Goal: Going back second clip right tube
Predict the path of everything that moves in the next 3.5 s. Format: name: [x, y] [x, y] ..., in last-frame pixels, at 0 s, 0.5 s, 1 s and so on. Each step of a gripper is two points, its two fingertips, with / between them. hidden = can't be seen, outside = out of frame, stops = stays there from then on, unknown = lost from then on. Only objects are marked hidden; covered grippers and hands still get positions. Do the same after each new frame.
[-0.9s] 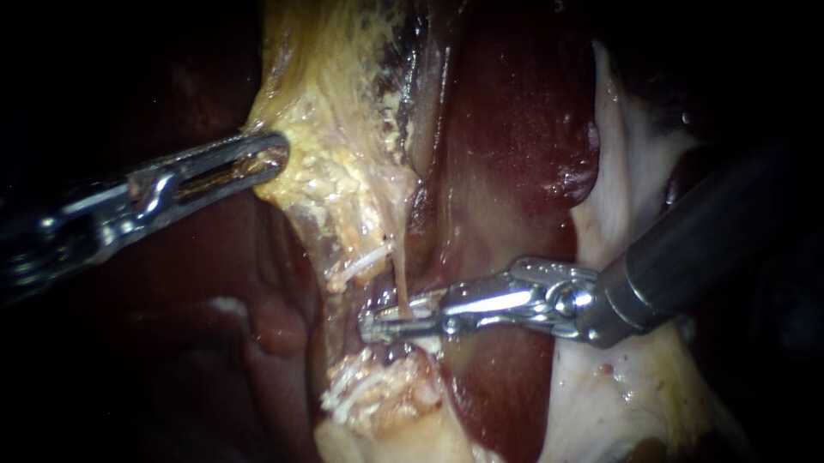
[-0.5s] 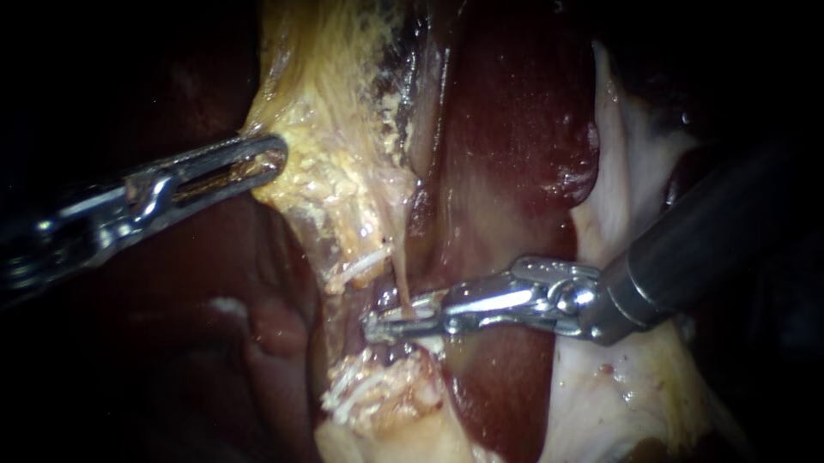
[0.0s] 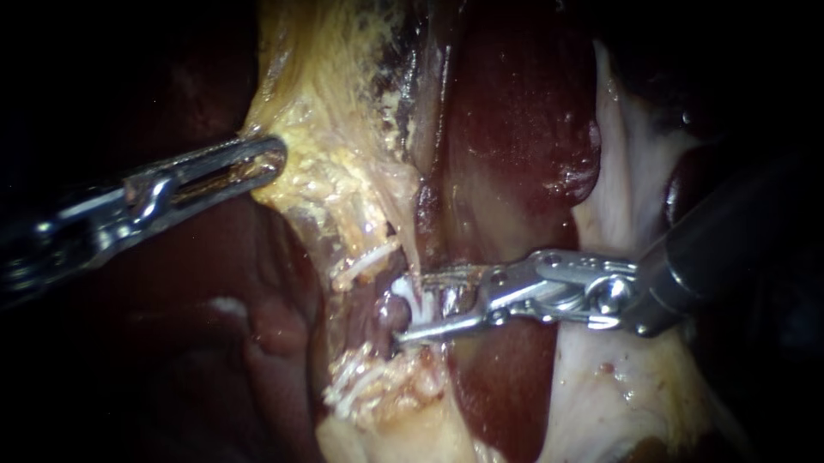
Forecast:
yellowish gallbladder: [342, 122] [342, 122] [343, 122] [344, 122] [343, 122] [342, 122] [348, 122] [375, 125]
left gripper: [283, 148]/[285, 166] [283, 148]/[285, 166] [286, 148]/[287, 166] [287, 148]/[288, 166] [285, 148]/[286, 166] [282, 148]/[283, 166] [291, 147]/[293, 165] [343, 147]/[344, 166]
right gripper: [415, 279]/[395, 340] [415, 275]/[395, 334] [381, 284]/[366, 343] [377, 281]/[368, 337] [408, 276]/[407, 335] [455, 249]/[463, 322] [477, 216]/[489, 297] [481, 213]/[493, 296]

